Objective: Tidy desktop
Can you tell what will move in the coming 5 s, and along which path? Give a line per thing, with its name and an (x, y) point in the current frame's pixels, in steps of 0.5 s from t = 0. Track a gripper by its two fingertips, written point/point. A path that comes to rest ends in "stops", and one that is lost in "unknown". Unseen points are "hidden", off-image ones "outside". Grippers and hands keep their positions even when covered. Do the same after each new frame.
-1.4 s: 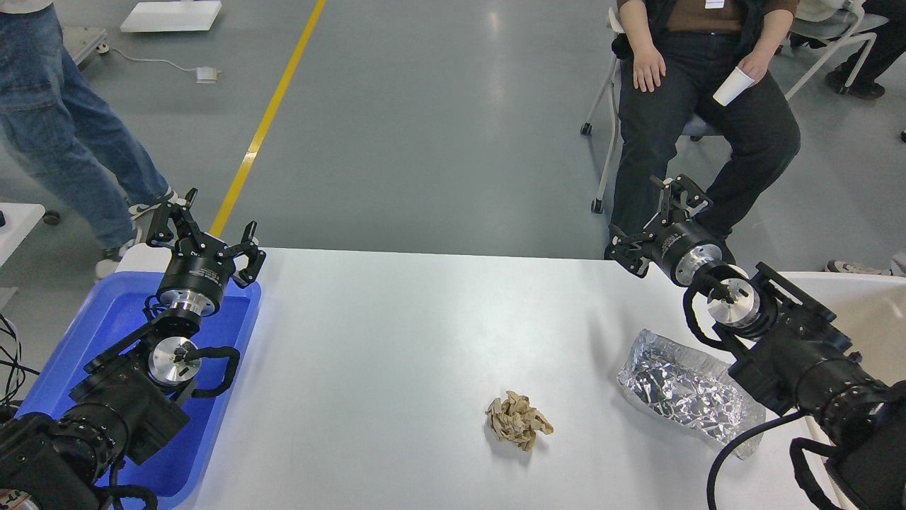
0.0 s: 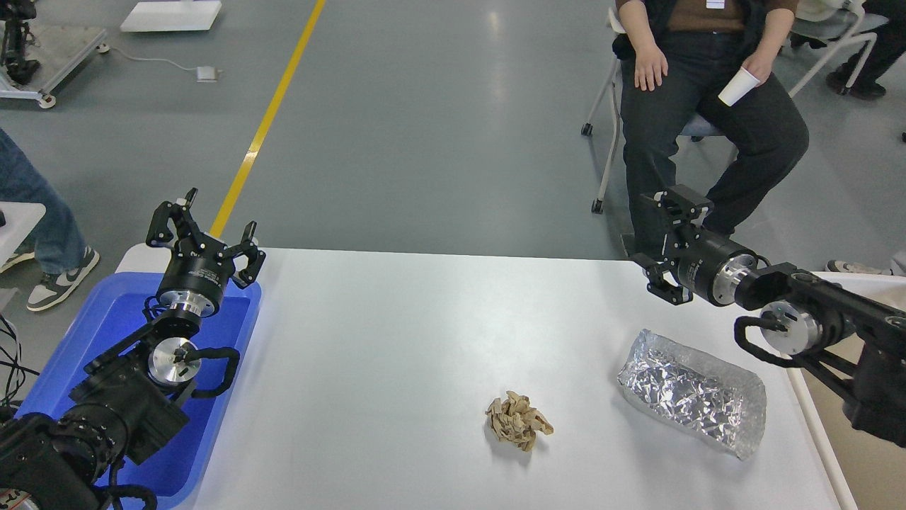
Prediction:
crumpled aluminum foil tray: (691, 392) (691, 392) (691, 392) (691, 392) (691, 392) (691, 392) (691, 392) (695, 391) (721, 359) (783, 296) (880, 248)
robot's right gripper: (652, 193)/(643, 246) (710, 253)/(734, 296) (753, 314)/(791, 352) (744, 358)/(786, 393) (751, 379)/(798, 410) (723, 383)/(767, 409) (730, 391)/(743, 398) (743, 399)/(743, 399) (765, 380)/(765, 380) (836, 308)/(836, 308) outside

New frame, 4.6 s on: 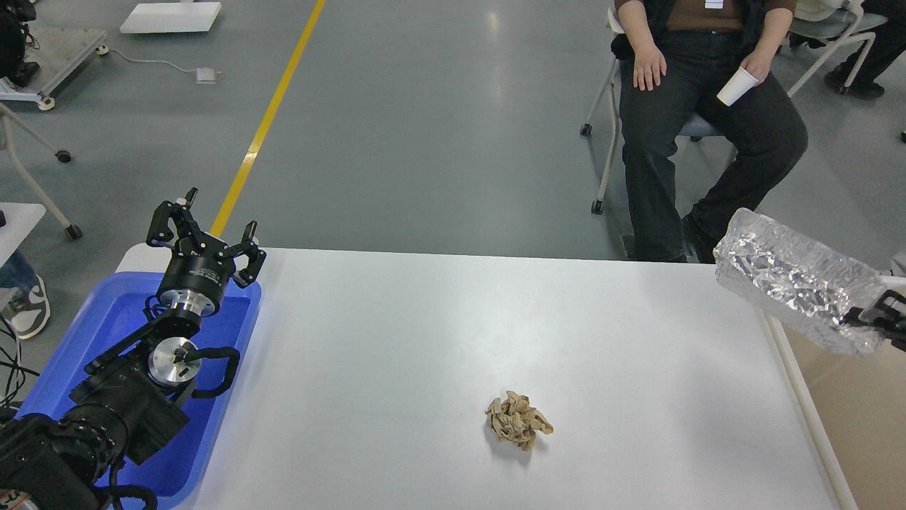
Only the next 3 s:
crumpled aluminum foil tray: (800, 281) (903, 239) (905, 317) (897, 347) hidden hidden hidden
robot's right gripper: (865, 296)/(865, 296) outside outside outside outside outside/(901, 343) (838, 169)/(783, 211)

